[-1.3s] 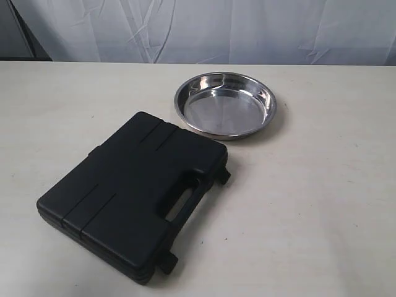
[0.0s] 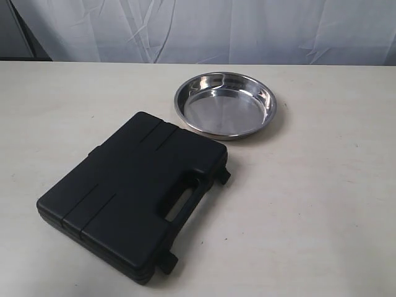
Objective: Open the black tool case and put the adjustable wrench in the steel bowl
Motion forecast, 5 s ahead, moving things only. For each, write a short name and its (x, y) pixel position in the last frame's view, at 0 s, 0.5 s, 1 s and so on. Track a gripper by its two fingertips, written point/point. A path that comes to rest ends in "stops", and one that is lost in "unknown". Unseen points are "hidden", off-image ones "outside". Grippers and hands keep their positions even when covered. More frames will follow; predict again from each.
black tool case: (134, 194) (134, 194) (134, 194) (134, 194) (134, 194) (134, 194) (140, 189) (147, 184) (146, 189) (142, 196) (139, 203)
steel bowl: (225, 105) (225, 105) (225, 105) (225, 105) (225, 105) (225, 105) (227, 104) (228, 103) (233, 101) (239, 99) (243, 97)
robot's right gripper: outside outside outside (196, 155)/(196, 155) (170, 205)/(170, 205) (169, 213)/(155, 185) (173, 222)/(162, 202) (171, 215)/(162, 198) (167, 206)/(162, 195) (155, 222)/(150, 211) (137, 247)/(132, 235)

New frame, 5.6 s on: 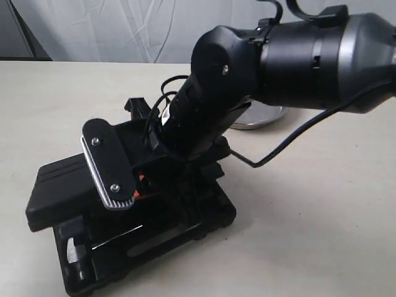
black tool case: (129, 209) (121, 202) (116, 186) (117, 192) (114, 195) (113, 188) (112, 184) (117, 192) (120, 196) stops
adjustable wrench: hidden (146, 209) (137, 202) (139, 216) (134, 233) (131, 225) stops
robot's right gripper: (116, 195)/(111, 181) (90, 124)/(88, 112) (80, 94)/(79, 82) (74, 102)/(74, 89) (74, 99)/(74, 86) (76, 88)/(77, 75) (77, 77)/(78, 60) (74, 57)/(80, 17) (70, 86)/(70, 85) (32, 220)/(32, 220) (143, 229)/(143, 229)

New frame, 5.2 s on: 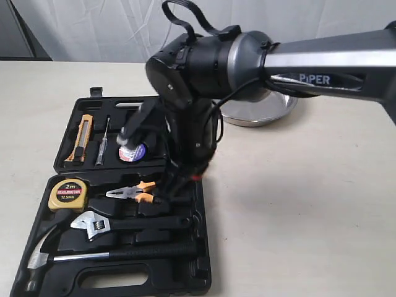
adjustable wrench: (129, 224) (129, 224) (129, 224) (129, 224) (129, 224) (129, 224) (130, 224) (131, 222) (130, 217) (140, 184) (191, 127)
robot's right gripper: (171, 175)/(171, 175) (149, 205)/(149, 205) (121, 180)/(121, 180) (107, 160)/(107, 160) (131, 122)/(131, 122) (91, 228)/(99, 195) (107, 239)/(109, 208) (106, 239)/(108, 223) (102, 231)/(104, 214) (83, 207)/(87, 189) (156, 84)/(164, 72)

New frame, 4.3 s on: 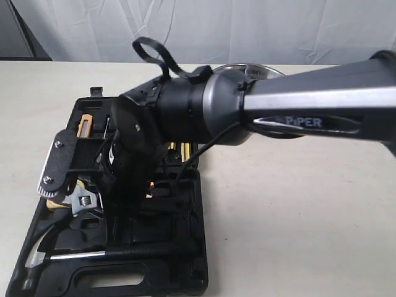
adjustable wrench: (123, 203) (174, 146) (225, 89) (249, 85) (249, 97) stops
robot's right gripper: (90, 217)/(93, 199) (118, 142)/(124, 128) (213, 49)/(221, 41) (220, 75)/(229, 70) (228, 82)/(239, 78) (238, 64)/(239, 64) outside (369, 8)/(369, 8) outside outside outside

